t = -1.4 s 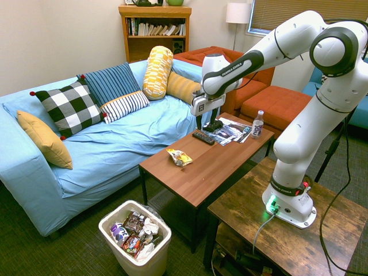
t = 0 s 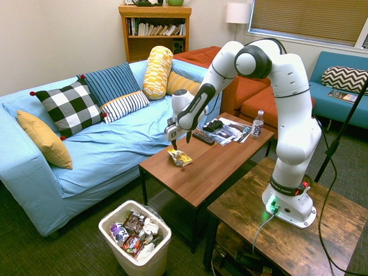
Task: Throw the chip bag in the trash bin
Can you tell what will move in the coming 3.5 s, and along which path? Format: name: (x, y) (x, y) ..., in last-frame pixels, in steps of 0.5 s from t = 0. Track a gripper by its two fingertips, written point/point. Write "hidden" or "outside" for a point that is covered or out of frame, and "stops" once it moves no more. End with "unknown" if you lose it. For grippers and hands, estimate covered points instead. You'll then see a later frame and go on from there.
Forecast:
yellow chip bag: (180, 158) (180, 157) (179, 157) (179, 157) (178, 156) (164, 167) (149, 177) (138, 186)
robot gripper: (175, 150)/(187, 143) (173, 158)/(185, 151) (172, 161)/(184, 156) (173, 161)/(182, 156) (175, 159)/(179, 156) (161, 170)/(165, 167) (146, 181)/(150, 179) (134, 190)/(138, 187)

